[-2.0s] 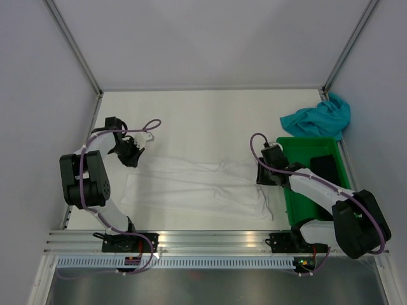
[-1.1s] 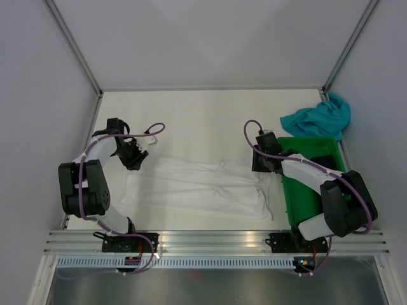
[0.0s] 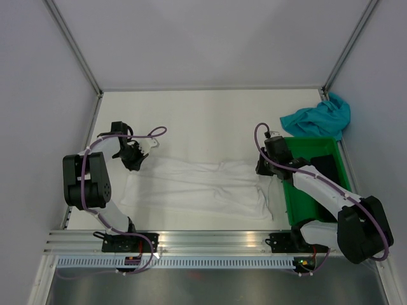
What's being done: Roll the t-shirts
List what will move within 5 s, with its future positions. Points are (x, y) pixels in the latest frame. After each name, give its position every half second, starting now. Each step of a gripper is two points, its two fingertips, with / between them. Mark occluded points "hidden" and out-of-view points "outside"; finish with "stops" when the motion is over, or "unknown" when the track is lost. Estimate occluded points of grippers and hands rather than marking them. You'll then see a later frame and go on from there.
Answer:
robot's left gripper: (139, 169)/(139, 169) (138, 168)/(138, 168) (136, 166)/(139, 171) (133, 163)/(139, 169) (133, 164)/(139, 169) (132, 166)/(139, 171) (132, 165)/(138, 171) (149, 158)/(155, 166) (209, 172)/(210, 183) (222, 181)/(222, 193) (222, 192)/(222, 192)
robot's right gripper: (257, 169)/(257, 169) (260, 179)/(260, 179) (257, 170)/(266, 171) (219, 165)/(231, 162) (224, 176)/(226, 176) (220, 180)/(220, 180) (215, 195)/(223, 193) (235, 167)/(243, 167) (251, 172)/(256, 173) (247, 173)/(251, 174) (250, 178)/(250, 178)

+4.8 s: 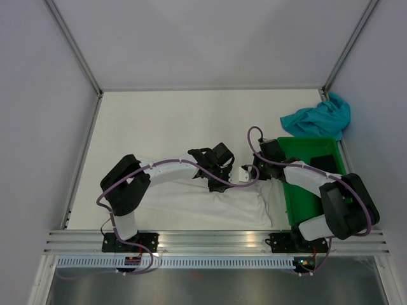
white t-shirt: (197, 193) (197, 193) (197, 193) (197, 193) (197, 193) (197, 193) (195, 193) (195, 193) (195, 193) (198, 185) (200, 177)
robot's left gripper: (223, 190)/(223, 192) (220, 193)/(220, 193) (216, 197)/(216, 197) (215, 197)/(215, 199) (213, 194)/(212, 201) (214, 193)/(214, 197) (212, 193)/(211, 198) (174, 154)/(176, 159) (138, 163)/(142, 165) (132, 165)/(136, 167) (130, 166)/(134, 168)
robot's right gripper: (249, 176)/(249, 176) (251, 178)/(251, 178) (248, 191)/(248, 191) (245, 202)/(248, 202) (243, 201)/(250, 201) (250, 205)/(250, 205) (254, 200)/(254, 200) (258, 199)/(258, 199) (252, 176)/(252, 176) (254, 166)/(254, 166) (250, 152)/(250, 152)

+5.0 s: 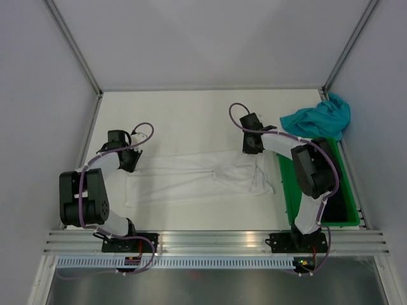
white t-shirt: (200, 177) (199, 178) (193, 173) (186, 166) (188, 158) (188, 157) (192, 150) (193, 149) (193, 149) (197, 149) (204, 152)
robot's left gripper: (130, 166)/(134, 168) (127, 169)/(132, 171) (122, 161)/(130, 165) (121, 163)/(130, 166) (125, 171)/(133, 174) (128, 179)/(136, 183) (137, 177)/(144, 181) (136, 179)/(144, 183) (131, 182)/(139, 186) (131, 181)/(140, 185) (136, 176)/(145, 181)
robot's right gripper: (250, 152)/(250, 152) (251, 141)/(251, 141) (260, 188)/(260, 188) (249, 139)/(249, 139) (238, 122)/(246, 124) (238, 124)/(239, 124) (232, 105)/(236, 108) (231, 143)/(241, 146) (196, 202)/(206, 203) (198, 201)/(198, 201) (227, 206)/(227, 206)

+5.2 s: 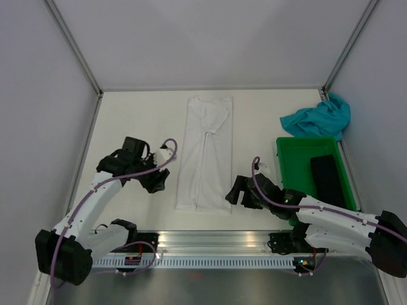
robot's left gripper: (158, 179)/(164, 188) (170, 194)/(167, 207) (178, 203)/(171, 214) (179, 205)/(174, 212) (179, 207)/(179, 207) (182, 200)/(182, 200) (179, 194)/(179, 194) (181, 187)/(181, 187) (181, 186)/(181, 186) (179, 182)/(180, 184) (172, 172)/(172, 173)
robot's right gripper: (226, 197)/(243, 200) (228, 181)/(244, 167) (234, 213)/(232, 196) (230, 215)/(227, 203) (227, 211)/(227, 211) (227, 206)/(227, 206) (228, 196)/(228, 196) (230, 190)/(230, 188) (226, 175)/(226, 175) (222, 190)/(222, 190) (223, 190)/(223, 190)

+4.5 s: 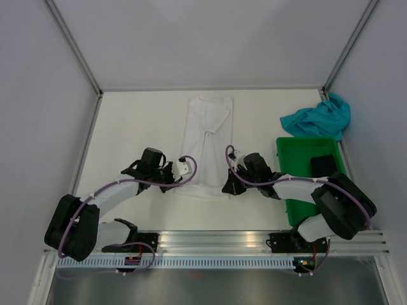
white t-shirt: (206, 148) (206, 147) (206, 147) (206, 147) (206, 148) (206, 149) (205, 151) (202, 159) stops
robot's left gripper: (179, 182)/(180, 184) (172, 172)/(172, 173) (185, 186)/(183, 199) (184, 187)/(181, 199) (181, 191)/(181, 191) (181, 193)/(181, 193) (180, 195)/(180, 195) (177, 206)/(177, 206) (175, 209)/(175, 209) (174, 203)/(174, 203) (174, 198)/(174, 198)
robot's right gripper: (222, 190)/(222, 190) (223, 190)/(223, 190) (224, 190)/(224, 190) (224, 190)/(224, 190) (223, 184)/(226, 182) (226, 200)/(226, 192) (227, 202)/(227, 196) (228, 205)/(228, 205) (227, 207)/(227, 207) (226, 201)/(226, 201) (224, 195)/(226, 186)

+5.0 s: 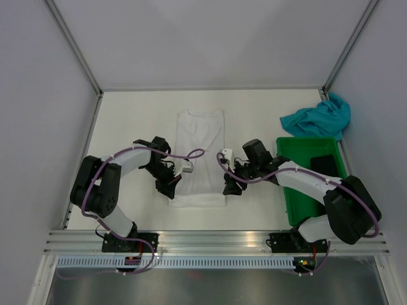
robot's left gripper: (174, 198)/(174, 198) (174, 197)/(174, 197) (174, 196)/(174, 196) (172, 189)/(172, 190) (166, 171)/(168, 173) (176, 188)/(177, 195) (172, 191)/(172, 199) (173, 194)/(173, 194) (172, 195)/(172, 195) (173, 194)/(173, 194) (167, 205)/(167, 205)
robot's right gripper: (223, 193)/(225, 185) (219, 194)/(223, 186) (219, 200)/(224, 195) (220, 194)/(220, 194) (220, 193)/(220, 193) (220, 190)/(220, 190) (220, 190)/(220, 190) (219, 179)/(224, 175) (220, 205)/(220, 194) (219, 196)/(219, 194) (218, 208)/(218, 208)

